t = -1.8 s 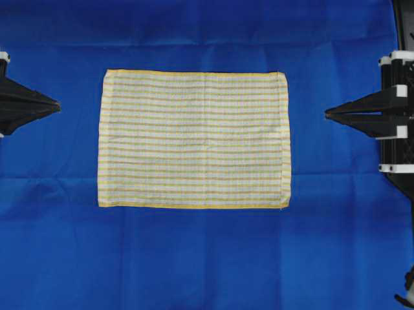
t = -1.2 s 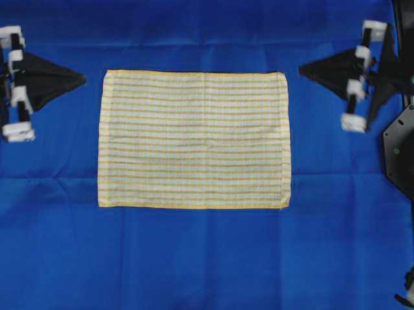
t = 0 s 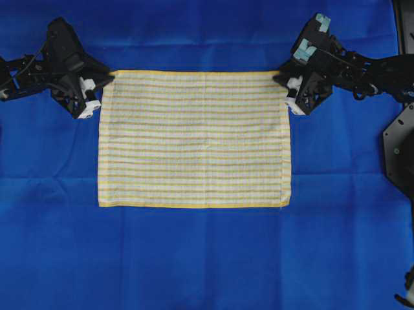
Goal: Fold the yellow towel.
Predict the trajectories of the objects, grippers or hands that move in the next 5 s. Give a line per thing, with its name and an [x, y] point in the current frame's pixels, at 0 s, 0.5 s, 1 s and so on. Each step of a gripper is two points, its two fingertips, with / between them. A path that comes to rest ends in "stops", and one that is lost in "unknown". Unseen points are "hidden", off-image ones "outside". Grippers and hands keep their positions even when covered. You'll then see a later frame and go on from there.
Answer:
yellow checked towel: [195, 139] [195, 138] [195, 136] [195, 137] [195, 154] [194, 167] stops
robot's left gripper: [107, 71]/[112, 80] [110, 75]/[111, 78] [108, 64]/[110, 67] [112, 86]/[113, 90] [105, 145]/[106, 148] [100, 177]/[99, 180] [99, 179]/[99, 183] [102, 157]/[98, 192] [112, 119]/[115, 150] [107, 131]/[110, 151] [105, 141]/[106, 145]
robot's right gripper: [275, 80]/[285, 67] [277, 75]/[281, 71] [278, 66]/[282, 62] [283, 82]/[286, 78] [283, 140]/[285, 135] [287, 173]/[288, 168] [282, 185]/[284, 180] [283, 203]/[286, 170] [278, 145]/[289, 117] [276, 152]/[287, 128] [282, 145]/[284, 140]

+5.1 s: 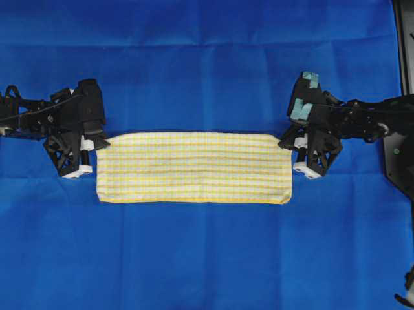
yellow checked towel: [194, 167] [198, 153] [202, 140] [209, 127] [227, 121] [246, 115] [261, 110] [247, 118] [225, 127] [211, 130] [203, 132]
robot's left gripper: [105, 140]/[106, 144] [110, 130]/[110, 135] [115, 138]/[115, 143] [147, 193]/[146, 198] [219, 213]/[218, 219] [251, 217]/[250, 223] [274, 211]/[273, 217] [244, 205]/[244, 210] [198, 203]/[197, 208] [193, 205]/[192, 216] [192, 188]/[187, 222]
robot's right gripper: [281, 145]/[283, 141] [286, 139]/[288, 133] [278, 113]/[280, 108] [259, 41]/[262, 37] [241, 17]/[244, 13] [240, 17]/[243, 13] [266, 7]/[270, 4] [244, 18]/[248, 14] [207, 29]/[210, 26] [192, 39]/[195, 35] [184, 55]/[198, 32]

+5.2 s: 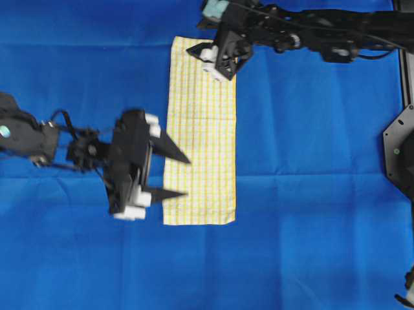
yellow checked towel: [201, 132] [201, 132] [201, 132] [201, 131] [202, 129] [202, 126] [202, 124] [202, 129] [201, 147] [201, 161] [201, 166]
robot's left gripper: [189, 160]/[185, 195] [179, 96]/[181, 131] [175, 66]/[182, 101] [172, 31]/[187, 63] [174, 33]/[184, 51] [179, 40]/[181, 44] [179, 31]/[181, 35] [178, 40]/[179, 44] [175, 96]/[176, 101] [174, 168]/[174, 173] [171, 185]/[170, 189]
robot's right gripper: [185, 50]/[202, 24] [224, 71]/[238, 42] [232, 68]/[249, 38] [223, 53]/[244, 31] [221, 51]/[238, 37] [226, 46]/[231, 42] [228, 38]/[233, 34] [226, 44]/[230, 39] [226, 99]/[229, 94] [224, 154]/[227, 148] [222, 176]/[224, 170]

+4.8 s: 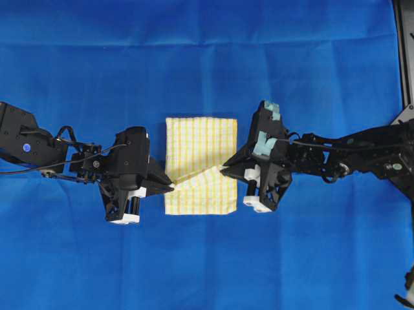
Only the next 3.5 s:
robot's left gripper: [171, 184]/[171, 188] [174, 188]/[173, 193] [170, 178]/[167, 208] [125, 165]/[120, 196] [85, 154]/[77, 185] [67, 150]/[59, 181] stops
robot's right gripper: [223, 171]/[226, 165] [219, 185]/[222, 178] [219, 200]/[227, 167] [277, 184]/[278, 147] [322, 182]/[317, 144] [329, 181]/[324, 145] stops

